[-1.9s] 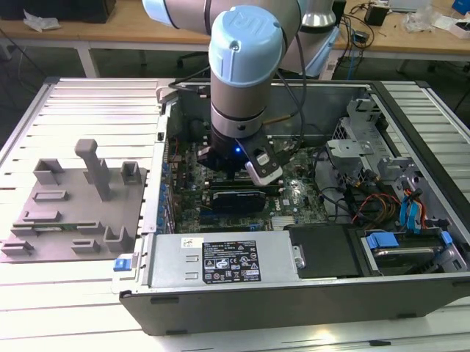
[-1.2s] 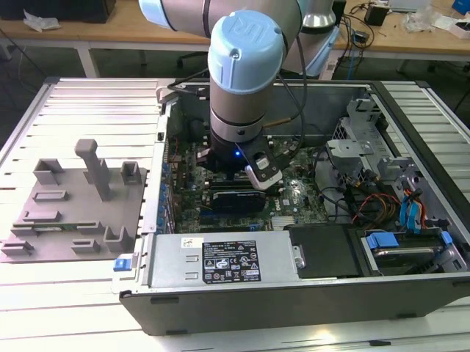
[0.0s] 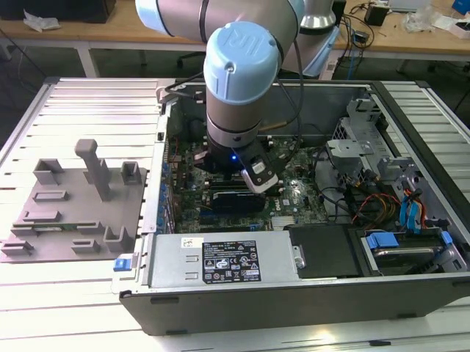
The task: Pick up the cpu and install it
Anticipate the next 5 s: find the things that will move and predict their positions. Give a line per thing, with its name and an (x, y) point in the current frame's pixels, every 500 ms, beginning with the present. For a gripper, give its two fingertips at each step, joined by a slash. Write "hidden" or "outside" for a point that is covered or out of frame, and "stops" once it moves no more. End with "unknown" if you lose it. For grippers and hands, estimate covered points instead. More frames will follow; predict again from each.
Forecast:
gripper: (227, 177)/(227, 177) (227, 177)/(227, 177) (227, 177)/(227, 177) (227, 177)/(227, 177) (227, 176)/(226, 176) (227, 173)/(226, 173) (228, 172)/(227, 172) (230, 173)/(230, 173) (240, 173)/(240, 173) (240, 170)/(240, 170) (240, 165)/(240, 165)

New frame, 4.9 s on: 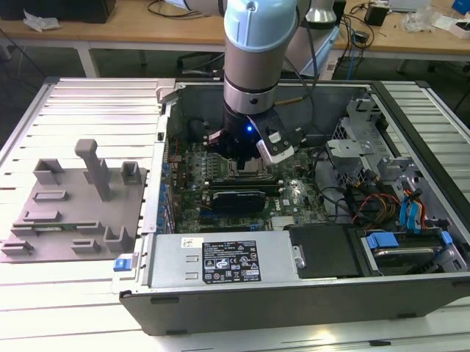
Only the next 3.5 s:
gripper: (240, 166)/(240, 166) (240, 163)/(240, 163) (249, 161)/(249, 161) (250, 162)/(250, 162) (250, 165)/(250, 165) (250, 163)/(250, 163) stops

